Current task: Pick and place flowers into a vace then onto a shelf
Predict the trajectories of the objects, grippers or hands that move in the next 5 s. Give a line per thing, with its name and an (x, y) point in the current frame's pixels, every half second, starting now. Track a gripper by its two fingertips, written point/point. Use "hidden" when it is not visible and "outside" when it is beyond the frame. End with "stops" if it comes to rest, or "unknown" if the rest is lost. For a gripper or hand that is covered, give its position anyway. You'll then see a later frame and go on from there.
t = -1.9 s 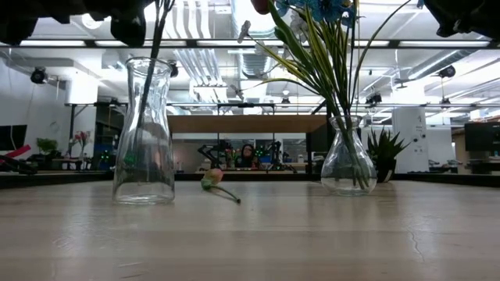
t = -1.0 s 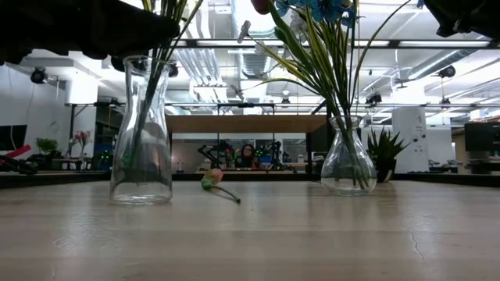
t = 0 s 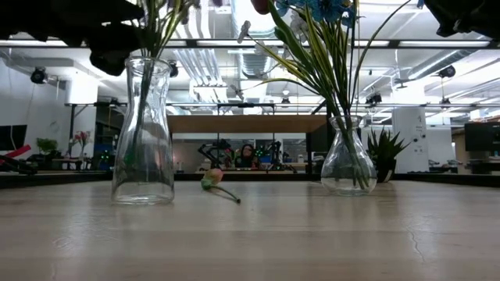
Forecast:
purple flower bunch: (156, 48) (162, 64) stops
robot's left gripper: (156, 29)/(143, 9) (139, 44)/(125, 23) (121, 40)/(118, 15) (102, 50)/(122, 24) (12, 62)/(51, 61) outside/(24, 99) outside outside outside outside outside

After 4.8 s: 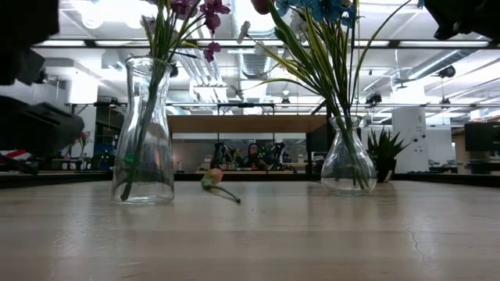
orange-yellow tulip: hidden hidden hidden hidden hidden (54, 28) (62, 1) hidden hidden hidden hidden
robot's left gripper: outside outside outside outside outside (65, 21)/(65, 21) outside outside outside outside outside

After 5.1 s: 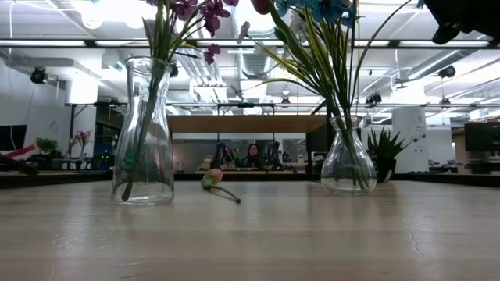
tall clear glass vase: (145, 130) (145, 130) (145, 130) (145, 130) (145, 130) (145, 130) (145, 130) (144, 131) (141, 131) (129, 132) (124, 133)
purple flower bunch: (166, 67) (166, 67) (166, 67) (166, 67) (166, 67) (166, 67) (166, 67) (164, 68) (161, 68) (152, 68) (148, 69)
orange-yellow tulip: hidden hidden (80, 12) (109, 20) (138, 12) (155, 14) (159, 25) (158, 43) (147, 60) (141, 69) (139, 73)

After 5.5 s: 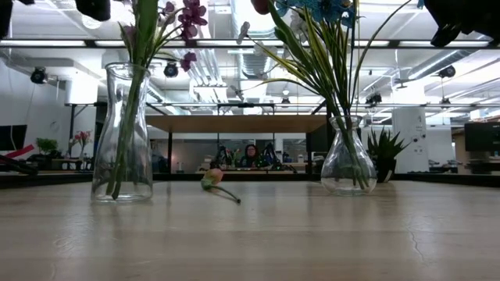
purple flower bunch: (147, 69) (143, 70) (139, 71) (137, 72) stops
robot's left gripper: outside outside outside outside outside outside outside outside (218, 102)/(254, 74) (241, 129)/(275, 110) (249, 137)/(282, 117)

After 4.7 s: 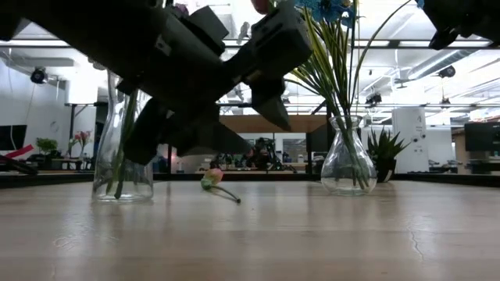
tall clear glass vase: (125, 133) (120, 133) (109, 134) (104, 135) (101, 135) (99, 135) stops
purple flower bunch: (137, 73) (132, 73) (122, 75) (116, 76) (114, 76) (112, 76) stops
orange-yellow tulip: (138, 76) (131, 78) (120, 79) (116, 80) (115, 80) stops
pink tulip: (217, 185) (217, 185) (217, 185) (217, 185) (217, 185) (217, 185) (217, 185) (217, 185) (226, 184) (232, 186) (214, 190)
robot's left gripper: (245, 135)/(278, 114) (241, 143)/(274, 125) (227, 154)/(260, 139) (221, 177)/(254, 164) (215, 187)/(249, 174) (216, 191)/(241, 183) (219, 192)/(234, 187) (225, 189)/(240, 183) (227, 190)/(231, 188) (221, 193)/(221, 193) (167, 195)/(167, 195)

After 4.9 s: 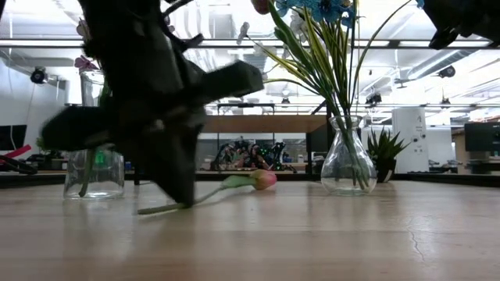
pink tulip: (219, 190) (194, 194) (191, 194) (191, 194) (187, 194) (203, 140) (215, 6) hidden hidden hidden hidden
robot's left gripper: (185, 192)/(185, 192) (140, 199)/(141, 198) (140, 192)/(162, 188) (167, 193)/(185, 189) (170, 191)/(170, 191) (154, 120)/(154, 120) outside outside outside outside outside

